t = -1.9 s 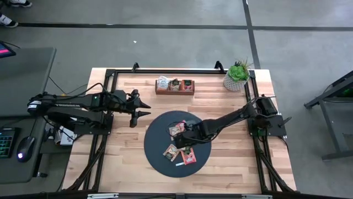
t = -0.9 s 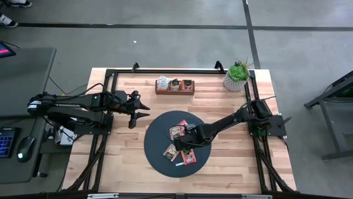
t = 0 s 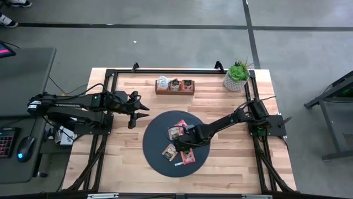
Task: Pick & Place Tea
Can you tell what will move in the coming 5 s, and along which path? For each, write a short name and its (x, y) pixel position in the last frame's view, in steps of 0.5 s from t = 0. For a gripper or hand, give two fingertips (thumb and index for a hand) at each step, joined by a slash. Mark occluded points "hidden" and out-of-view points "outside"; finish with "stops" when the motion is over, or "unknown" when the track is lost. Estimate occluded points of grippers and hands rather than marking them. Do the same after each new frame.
round dark tray: (176, 144) (175, 144) (173, 144) (170, 145) (168, 142) (168, 142) (171, 147) (172, 149) (173, 149) (175, 148) (176, 147)
beige tea packet: hidden hidden hidden hidden hidden (173, 140) (175, 144) (176, 145) (177, 143) (181, 142) hidden
beige tea packet: (175, 133) (173, 133) (171, 133) (169, 133) (165, 132) (162, 134) (163, 141) (164, 144) (165, 143) stops
beige tea packet: (170, 153) (168, 153) (166, 153) (164, 153) (164, 151) (169, 151) (175, 156) (177, 159) (177, 158) (179, 157) (180, 157)
red tea packet: (188, 156) (186, 157) (184, 157) (181, 157) (181, 153) (186, 145) (191, 145) (191, 146) (191, 145) (194, 144) (194, 144)
red tea packet: (181, 127) (179, 127) (177, 127) (174, 128) (170, 125) (165, 125) (165, 131) (165, 133) (166, 132) (168, 131) (169, 131)
robot's right gripper: (186, 146)/(190, 145) (188, 146)/(189, 146) (181, 148)/(187, 146) (180, 146)/(187, 144) (180, 144)/(186, 139) (180, 140)/(182, 132) (187, 147)/(186, 139) (186, 143)/(186, 137) (186, 139)/(186, 139) (186, 134)/(186, 134) (183, 121)/(183, 121)

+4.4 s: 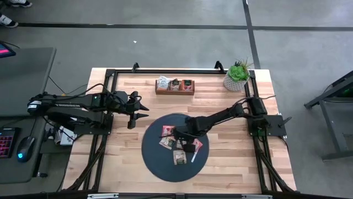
beige tea packet: (181, 142) hidden hidden hidden (176, 87) stops
robot's right gripper: (186, 136)/(186, 136) (184, 125)/(184, 125) (180, 101)/(180, 101) (182, 82)/(182, 82) (175, 83)/(175, 83) (175, 84)/(175, 84) (177, 80)/(177, 80) (176, 80)/(176, 80) (176, 82)/(176, 82) (176, 82)/(176, 81) (174, 79)/(175, 74)

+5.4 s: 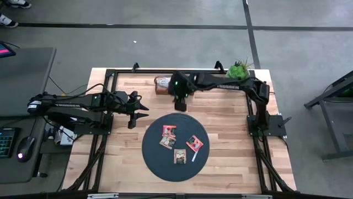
beige tea packet: (168, 142) (168, 142) (168, 142) (168, 142) (168, 142) (169, 142) (169, 142) (169, 142) (168, 142) (171, 139) (176, 132)
robot's left gripper: (149, 110)/(149, 115) (149, 111)/(149, 116) (157, 127)/(157, 131) (161, 141)/(160, 146) (163, 143)/(162, 147) (162, 142)/(162, 146) (162, 141)/(162, 145) (163, 141)/(162, 145) (163, 142)/(162, 146) (163, 144)/(162, 148) (159, 133)/(159, 138)
robot's right gripper: (173, 101)/(173, 96) (172, 131)/(174, 126) (172, 140)/(176, 136) (173, 139)/(176, 135) (173, 139)/(176, 136) (173, 142)/(177, 140) (174, 141)/(178, 139) (172, 142)/(176, 141) (174, 143)/(174, 143) (173, 144)/(173, 143) (181, 132)/(181, 132)

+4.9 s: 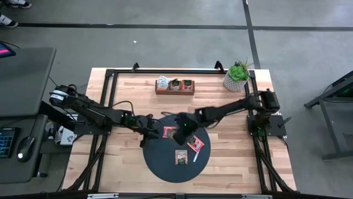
beige tea packet: (175, 134) (179, 122) (183, 110) (184, 104) (183, 104) (182, 104) (182, 104) (181, 103) (183, 102) (180, 95) (175, 84)
robot's left gripper: (159, 135)/(159, 139) (161, 131)/(161, 136) (168, 110)/(169, 114) (176, 100)/(177, 104) (184, 100)/(184, 105) (186, 101)/(186, 106) (186, 100)/(187, 104) (186, 101)/(186, 101) (186, 100)/(186, 100) (185, 92)/(185, 92) (170, 80)/(170, 80)
robot's right gripper: (177, 136)/(177, 136) (188, 100)/(188, 100) (191, 94)/(191, 94) (190, 103)/(190, 103) (190, 103)/(190, 103) (189, 103)/(189, 103) (189, 103)/(189, 103) (189, 103)/(189, 103) (190, 98)/(190, 95) (206, 93)/(208, 88) (209, 93)/(212, 88)

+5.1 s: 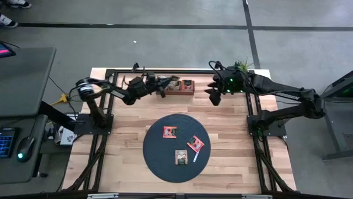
beige tea packet: (174, 82) (178, 80) (181, 82) (182, 84) (182, 84) (182, 84) (182, 84) (184, 85) (180, 84) (177, 84) (177, 84)
robot's left gripper: (172, 78)/(172, 78) (177, 76)/(177, 76) (180, 78)/(180, 78) (180, 79)/(180, 79) (180, 80)/(180, 80) (180, 79)/(180, 79) (180, 80)/(180, 80) (180, 78)/(180, 79) (172, 70)/(171, 74) (161, 75)/(160, 80) (160, 81)/(159, 86)
robot's right gripper: (205, 91)/(207, 86) (186, 82)/(188, 77) (187, 83)/(189, 77) (189, 81)/(189, 75) (184, 81)/(184, 76) (184, 82)/(184, 78) (185, 82)/(185, 82) (186, 85)/(186, 85) (186, 91)/(186, 91) (180, 83)/(180, 83) (179, 83)/(179, 83)

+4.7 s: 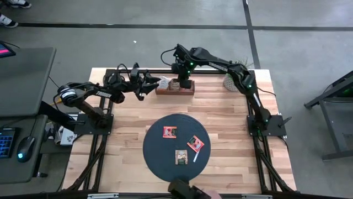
hand on the right: (200, 197)/(202, 190) (195, 196)/(196, 187) (194, 196)/(194, 188) (193, 197)/(193, 188) (195, 198)/(196, 192) outside outside outside outside outside outside
robot's left gripper: (161, 79)/(159, 84) (160, 81)/(159, 86) (161, 82)/(159, 87) (161, 83)/(159, 87) (161, 83)/(159, 88) (161, 87)/(159, 92) (167, 113)/(164, 118) (166, 131)/(164, 136) (167, 134)/(165, 140) (178, 135)/(176, 141) (184, 139)/(181, 145)
robot's right gripper: (178, 81)/(178, 81) (180, 83)/(180, 83) (180, 83)/(180, 83) (181, 85)/(180, 83) (180, 85)/(180, 80) (190, 87)/(190, 82) (186, 108)/(186, 102) (182, 128)/(183, 123) (195, 143)/(196, 138) (197, 149)/(199, 144) (198, 152)/(202, 149)

